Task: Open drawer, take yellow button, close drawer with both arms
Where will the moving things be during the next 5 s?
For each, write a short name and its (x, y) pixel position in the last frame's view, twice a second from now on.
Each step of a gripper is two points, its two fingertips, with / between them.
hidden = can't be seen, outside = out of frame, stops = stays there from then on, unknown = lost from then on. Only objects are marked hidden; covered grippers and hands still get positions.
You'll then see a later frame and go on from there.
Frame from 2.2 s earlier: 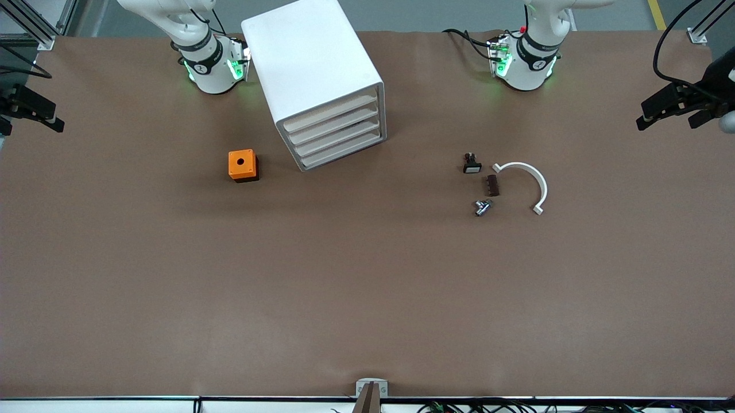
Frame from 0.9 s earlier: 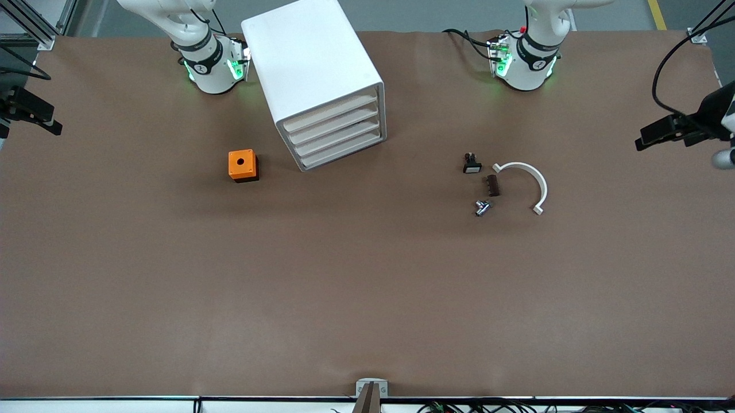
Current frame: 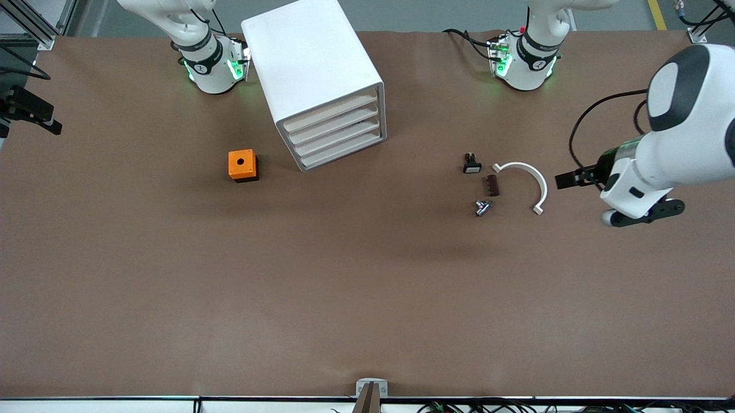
robot's left gripper: (560, 182)/(600, 173) (497, 196)/(529, 178) (447, 202)/(468, 171) (415, 189)/(425, 154) (404, 172)/(408, 142) (394, 160)/(394, 137) (379, 138)/(378, 123) (370, 117)/(369, 103) (366, 102)/(364, 89) (363, 95)/(362, 87) (360, 94)/(360, 91)
robot's right gripper: (9, 133)/(59, 130) (10, 133)/(59, 130) (10, 132)/(60, 129) (10, 132)/(59, 129) (10, 132)/(59, 129) (10, 132)/(59, 129) (10, 132)/(59, 129) (9, 132)/(59, 129) (3, 132)/(54, 129) (11, 139)/(60, 137) (27, 157)/(73, 155)

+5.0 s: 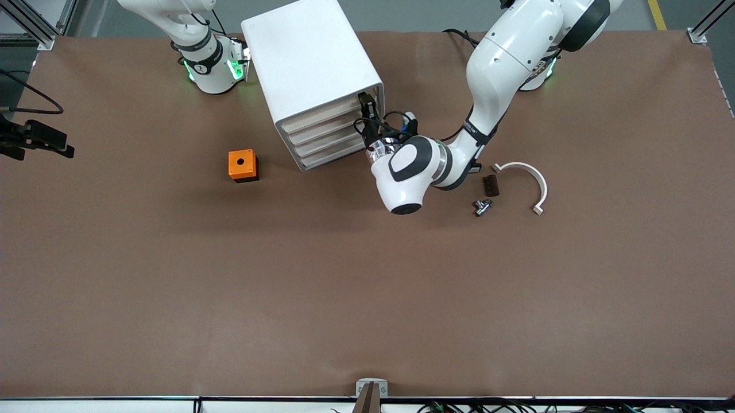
white drawer: (312, 69) (312, 69) (318, 82) (331, 111) (339, 128) stops
yellow push button with black body: hidden hidden (348, 101) (357, 122) (366, 138) stops
robot's left gripper: (360, 94)/(360, 91) (361, 94)/(360, 92) (367, 108)/(367, 106) (379, 133)/(378, 131) (386, 149)/(386, 146) (385, 157)/(386, 145) (379, 174)/(392, 144) (385, 196)/(407, 167) (401, 225)/(425, 199) (400, 235)/(425, 212) (402, 236)/(427, 213)
robot's right gripper: (25, 155)/(71, 153) (38, 170)/(81, 169) (45, 170)/(86, 174) (69, 169)/(107, 178) (127, 152)/(163, 171) (173, 128)/(204, 153) (229, 112)/(258, 139) (296, 98)/(321, 125) (334, 108)/(356, 134) (350, 116)/(370, 142) (351, 121)/(370, 147)

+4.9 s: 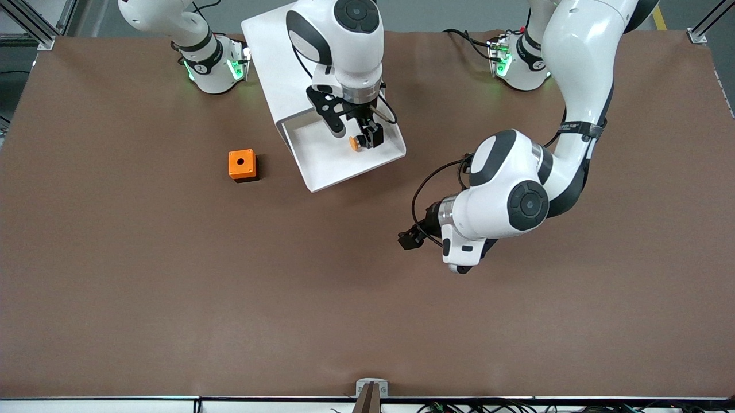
yellow push button with black body: (366, 139) (366, 139) (366, 139) (366, 139) (366, 139) (366, 139) (365, 142) (348, 147) (292, 177) (228, 207) (177, 233)
robot's left gripper: (402, 236)/(427, 213) (402, 236)/(427, 212) (402, 236)/(428, 213) (403, 235)/(428, 212) (402, 235)/(427, 212) (400, 234)/(426, 211) (396, 231)/(422, 208) (394, 229)/(420, 207) (386, 223)/(414, 203) (374, 212)/(403, 194) (363, 199)/(392, 183)
robot's right gripper: (350, 119)/(370, 145) (355, 125)/(373, 151) (360, 126)/(377, 152) (362, 126)/(377, 150) (360, 127)/(376, 148) (362, 132)/(373, 145) (363, 135)/(371, 146) (345, 139)/(355, 150) (296, 167)/(308, 177) (224, 199)/(238, 207) (164, 228)/(179, 233)

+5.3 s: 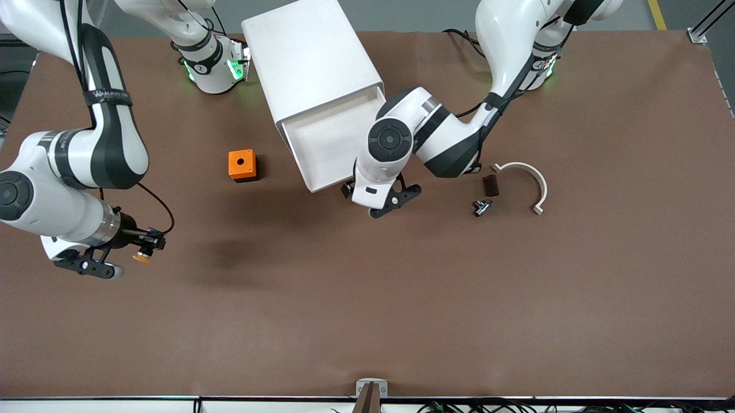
white drawer: (339, 128) (330, 110) (322, 91) (316, 77) (312, 69) stops
yellow push button with black body: (145, 249) (152, 254) (160, 259) (167, 261) (174, 259) stops
robot's left gripper: (354, 191)/(384, 174) (341, 173)/(370, 157) (334, 152)/(362, 135) (327, 140)/(355, 123) (324, 129)/(350, 111) (324, 131)/(349, 112) (344, 160)/(372, 142) (408, 187)/(441, 167) (497, 168)/(536, 153) (570, 167)/(612, 156) (606, 152)/(650, 145)
robot's right gripper: (147, 241)/(161, 245) (135, 255)/(149, 256) (147, 259)/(160, 260) (166, 257)/(179, 257) (170, 256)/(183, 256) (173, 256)/(185, 256) (172, 256)/(185, 256) (164, 256)/(188, 256) (160, 256)/(190, 256) (150, 244)/(182, 244) (121, 221)/(157, 221)

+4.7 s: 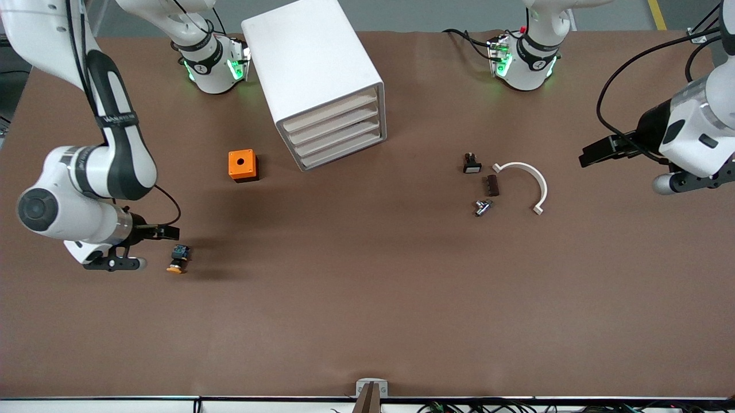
robot's left gripper: (582, 163)/(625, 153) (622, 144)/(666, 138) (622, 134)/(665, 129) (637, 134)/(682, 128) (645, 141)/(693, 136) (641, 147)/(688, 141) stops
robot's right gripper: (142, 236)/(175, 236) (109, 214)/(146, 214) (84, 198)/(124, 198) (70, 185)/(112, 184) (59, 185)/(103, 185) (47, 178)/(92, 178) (35, 175)/(81, 177) (23, 159)/(69, 161) (19, 154)/(65, 155) (19, 149)/(68, 150) (22, 144)/(69, 144)

